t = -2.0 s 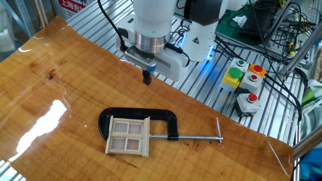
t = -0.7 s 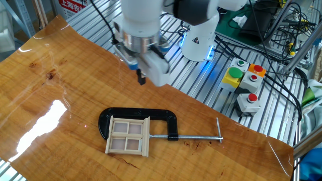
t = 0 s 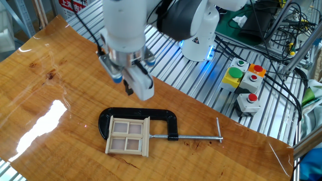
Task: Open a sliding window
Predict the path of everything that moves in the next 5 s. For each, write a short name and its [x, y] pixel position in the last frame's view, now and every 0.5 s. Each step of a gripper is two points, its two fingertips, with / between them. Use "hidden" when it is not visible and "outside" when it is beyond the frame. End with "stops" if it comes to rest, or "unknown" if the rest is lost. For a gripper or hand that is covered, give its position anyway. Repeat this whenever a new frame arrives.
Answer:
gripper: [129, 92]/[129, 92] [125, 96]/[125, 96] [125, 96]/[125, 96] [125, 96]/[125, 96] [124, 99]/[124, 99] [123, 106]/[123, 106] [121, 113]/[121, 113] [119, 119]/[119, 119] [118, 124]/[118, 124] [117, 127]/[117, 127] [117, 128]/[117, 128]

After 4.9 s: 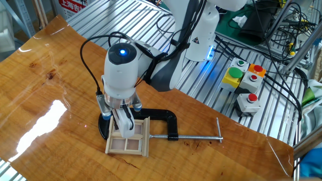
gripper: [117, 127]/[117, 127] [116, 128]/[116, 128] [117, 128]/[117, 128] [117, 128]/[117, 128] [118, 128]/[118, 128] [120, 129]/[120, 129] [122, 130]/[122, 130] stops

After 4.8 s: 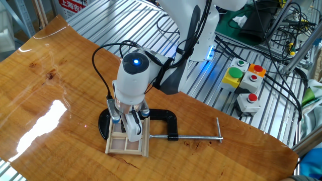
wooden sliding window sash: [121, 127] [121, 127] [124, 128] [126, 128] [129, 128] [131, 128] [134, 128] stops
gripper: [124, 130]/[124, 130] [124, 131]/[124, 131] [127, 131]/[127, 131] [130, 131]/[130, 131] [132, 130]/[132, 130] [134, 131]/[134, 131] [137, 131]/[137, 131] [137, 131]/[137, 131] [138, 131]/[138, 131] [140, 129]/[140, 129] [141, 124]/[141, 124]

